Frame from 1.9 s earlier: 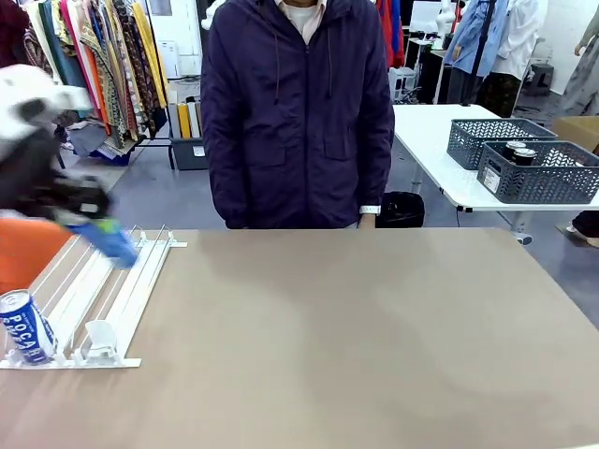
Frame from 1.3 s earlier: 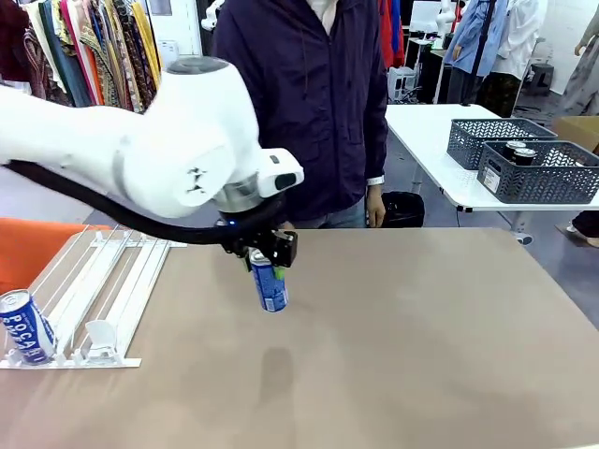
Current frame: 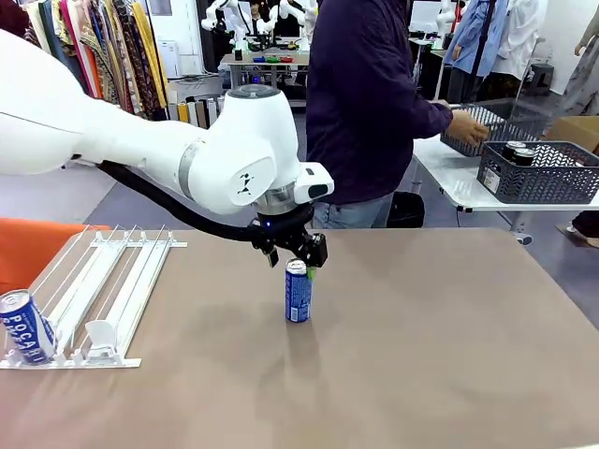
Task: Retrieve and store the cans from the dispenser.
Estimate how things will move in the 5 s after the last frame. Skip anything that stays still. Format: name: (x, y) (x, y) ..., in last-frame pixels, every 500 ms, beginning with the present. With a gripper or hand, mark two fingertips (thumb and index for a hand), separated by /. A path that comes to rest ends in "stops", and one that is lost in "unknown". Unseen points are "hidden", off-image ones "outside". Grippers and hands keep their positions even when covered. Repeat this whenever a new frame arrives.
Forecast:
blue Pocari Sweat can: (299, 290) (299, 290) (299, 290) (299, 290) (299, 290) (299, 290) (299, 290) (312, 284) (335, 274) (431, 222) (480, 254)
dark gray plastic basket: (494, 127) (554, 89) (460, 252) (471, 264) (483, 277) stops
human hand on the left: (487, 129)/(485, 138) (501, 97)/(506, 107) (396, 193)/(394, 215) (339, 213)/(335, 230) (283, 233)/(277, 245) (254, 241)/(247, 252) (249, 240)/(243, 250) (284, 230)/(279, 246) (330, 235)/(323, 259) (439, 195)/(443, 216) (503, 242)/(494, 259)
human hand on the right: (447, 103)/(456, 109) (488, 89)/(494, 85) (455, 197)/(467, 197) (416, 212)/(426, 215) (377, 226)/(384, 233) (361, 231)/(368, 240) (362, 234)/(368, 243) (377, 231)/(384, 241) (398, 230)/(404, 239) (426, 216)/(432, 225) (437, 220)/(444, 229)
robot's left gripper: (311, 277)/(278, 265) (284, 233)/(238, 224) (104, 191)/(75, 209) outside outside outside outside outside outside (31, 275)/outside (55, 295)/(0, 306)

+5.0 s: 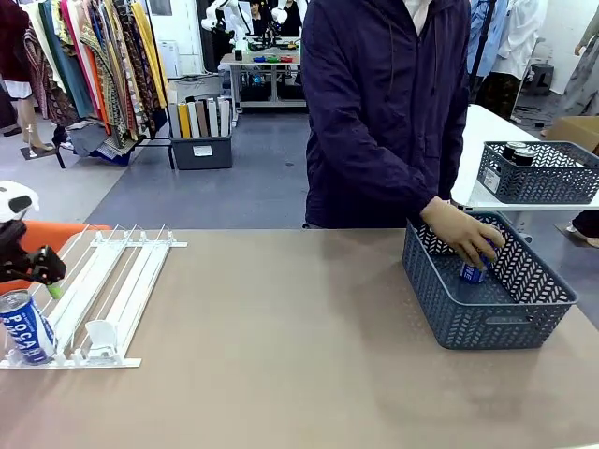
blue Pocari Sweat can: (27, 327) (27, 327) (27, 327) (27, 328) (26, 329) (16, 291) (25, 260) (38, 232) (51, 203) (205, 237) (298, 263)
human hand on the left: (503, 242)/(494, 259) (471, 203)/(469, 224) (309, 219)/(301, 224) (267, 228)/(258, 233) (254, 236)/(246, 245) (247, 233)/(241, 244) (261, 233)/(255, 243) (280, 234)/(273, 244) (299, 234)/(292, 244) (287, 232)/(281, 241) (280, 232)/(273, 242)
human hand on the right: (437, 220)/(444, 229) (431, 218)/(437, 227) (386, 229)/(393, 238) (370, 231)/(376, 240) (360, 231)/(367, 240) (361, 233)/(368, 242) (373, 233)/(379, 243) (387, 234)/(394, 243) (402, 234)/(408, 243) (390, 236)/(396, 245) (382, 237)/(389, 246)
robot's left gripper: (55, 295)/(0, 306) (53, 320)/outside (47, 320)/outside (43, 326)/outside (38, 327)/(4, 331) (30, 302)/outside outside outside (63, 201)/(29, 201) (264, 223)/(240, 215) (314, 275)/(292, 265)

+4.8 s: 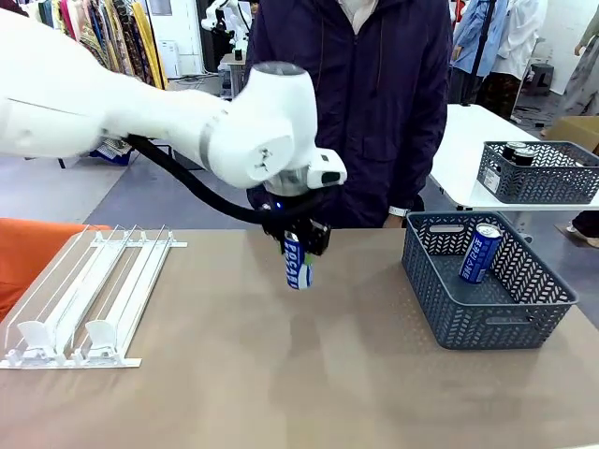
blue Pocari Sweat can: (298, 257) (299, 272) (301, 284) (301, 285) (301, 285) (301, 285) (408, 215) (447, 255) stops
human hand on the left: (281, 230)/(274, 239) (278, 236)/(271, 245) (275, 240)/(268, 250) (278, 237)/(271, 246) (302, 224)/(298, 232) (317, 250)/(285, 268) (404, 189)/(408, 214) (466, 244)/(458, 259) (384, 199)/(379, 212) (261, 231)/(255, 241) (276, 229)/(269, 239)
human hand on the right: (383, 237)/(389, 246) (381, 237)/(387, 246) (379, 237)/(385, 246) (377, 237)/(384, 246) (376, 237)/(382, 246) (379, 235)/(386, 244) (390, 227)/(397, 237) (402, 226)/(409, 236) (392, 233)/(399, 242) (366, 232)/(373, 241) (377, 229)/(385, 236)
robot's left gripper: (305, 258)/(283, 248) (315, 288)/(293, 279) (312, 289)/(289, 277) (320, 268)/(286, 249) (277, 156)/(240, 152) (84, 161)/(65, 180) (16, 229)/(23, 265) stops

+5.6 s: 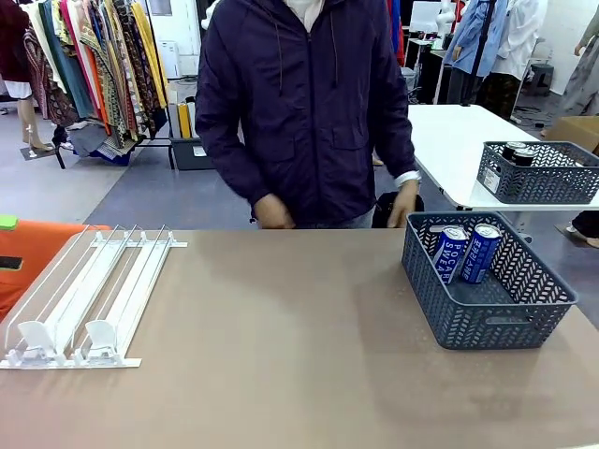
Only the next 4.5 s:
blue Pocari Sweat can: (480, 254) (480, 254) (471, 235) (540, 109) (511, 95) (492, 146) stops
blue Pocari Sweat can: (447, 255) (447, 255) (442, 239) (524, 116) (513, 103) (495, 151) stops
dark gray plastic basket: (485, 280) (485, 280) (478, 259) (552, 117) (518, 94) (500, 145) stops
human hand on the left: (293, 225)/(285, 236) (397, 205)/(392, 235) (409, 198)/(410, 231) (503, 102)/(515, 117) (512, 100)/(509, 109) (484, 142)/(481, 153) (431, 170)/(425, 180) (311, 238)/(303, 248) (225, 236)/(218, 246) (231, 250)/(224, 260)
human hand on the right: (390, 225)/(401, 229) (495, 207)/(515, 223) (468, 200)/(483, 197) (494, 86)/(510, 80) (457, 83)/(467, 76) (451, 124)/(461, 123) outside (379, 224)/(386, 230) (342, 230)/(350, 240) (352, 235)/(358, 244)

